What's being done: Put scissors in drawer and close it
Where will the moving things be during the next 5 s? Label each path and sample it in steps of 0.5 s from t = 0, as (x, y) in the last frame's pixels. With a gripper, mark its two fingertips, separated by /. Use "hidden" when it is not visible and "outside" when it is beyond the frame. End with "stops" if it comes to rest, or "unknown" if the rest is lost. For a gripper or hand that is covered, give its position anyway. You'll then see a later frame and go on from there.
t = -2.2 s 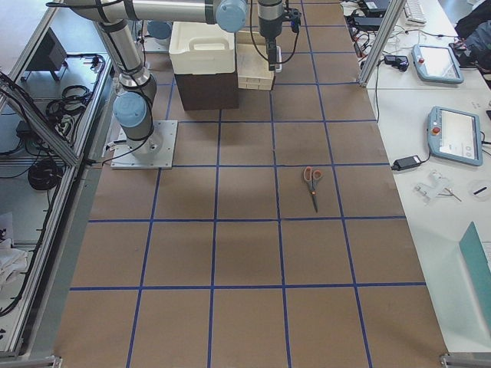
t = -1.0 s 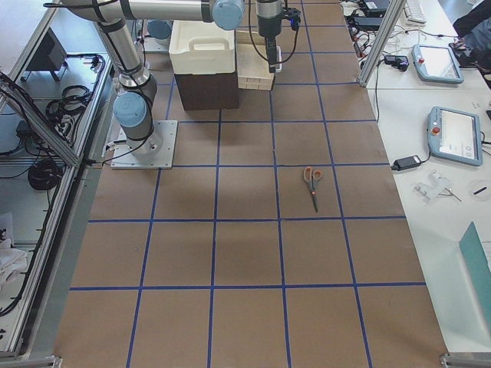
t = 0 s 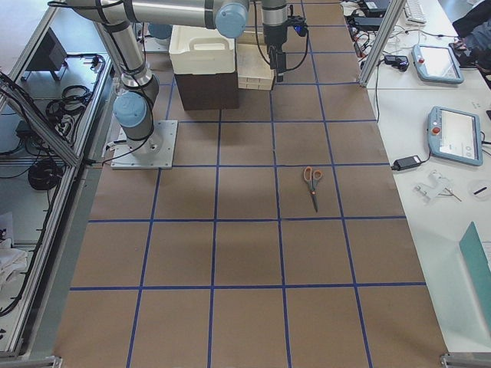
robot's right gripper: (274, 70)/(280, 82) (274, 92)/(288, 106) (277, 116)/(293, 130) (285, 135)/(305, 145) (290, 163)/(312, 169) (297, 178)/(319, 181) (300, 183)/(323, 185) (303, 185)/(325, 187) (304, 187)/(323, 188) (310, 190)/(318, 189) (311, 185)/(320, 184)

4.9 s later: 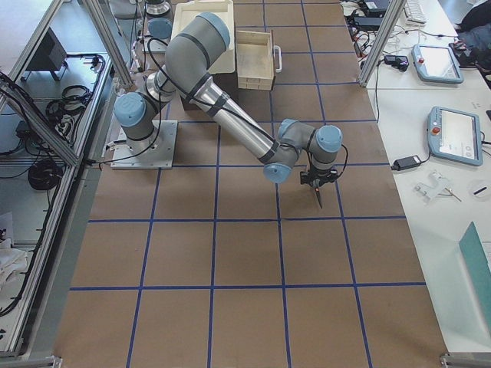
orange-handled scissors: (316, 180) (313, 158) (307, 132) (296, 98) (285, 63) (275, 55) (264, 49) (258, 50) (257, 51) (255, 54) (253, 60)
robot's right gripper: (311, 186)/(319, 186) (311, 170)/(320, 169) (305, 136)/(314, 136) (294, 98)/(303, 97) (279, 67)/(287, 67) (268, 54)/(276, 54) (259, 54)/(267, 54) (253, 55)/(260, 55) stops

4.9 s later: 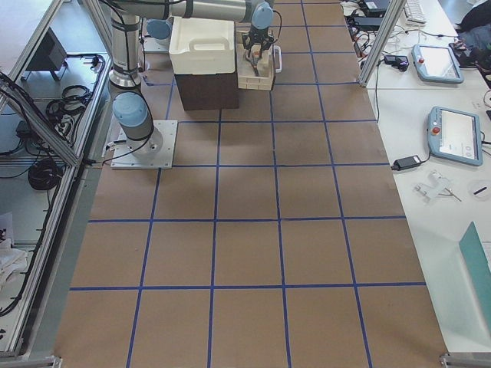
robot's left gripper: outside outside outside outside outside (296, 2)/(297, 10) (297, 22)/(297, 32) (292, 35)/(291, 45) (290, 44)/(289, 53) (289, 48)/(287, 58) (286, 49)/(285, 59)
robot's right gripper: (250, 57)/(259, 58) (253, 46)/(272, 49) (273, 44)/(285, 55) (285, 51)/(291, 65) (292, 58)/(296, 73) (287, 54)/(290, 69) (287, 53)/(290, 69) (287, 54)/(291, 69) (288, 56)/(291, 71) stops

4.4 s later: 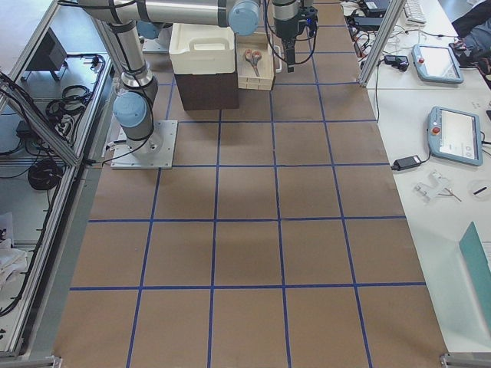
orange-handled scissors: (253, 60) (252, 60) (250, 60) (249, 60) (244, 60) (239, 60) hidden hidden hidden hidden hidden
wooden drawer with white handle: (255, 60) (254, 60) (252, 60) (251, 60) (246, 59) (242, 59) (235, 59) (230, 59) (227, 59) stops
robot's left gripper: (289, 47)/(287, 57) (287, 49)/(285, 59) (283, 48)/(281, 58) (280, 47)/(277, 57) (275, 45)/(272, 55) (270, 43)/(267, 53) (264, 41)/(261, 51) (257, 38)/(254, 48) (252, 37)/(249, 46) (248, 33)/(244, 43) (245, 34)/(241, 44)

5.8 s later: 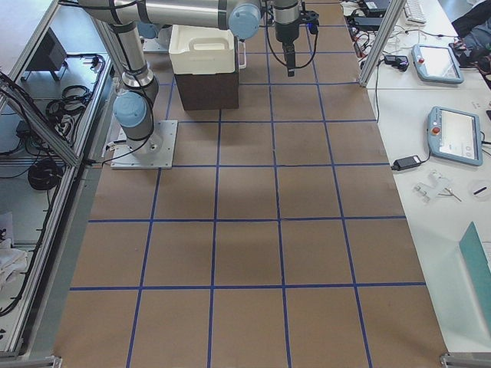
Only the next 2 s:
robot's left gripper: (246, 30)/(242, 40) (256, 10)/(254, 20) outside outside outside

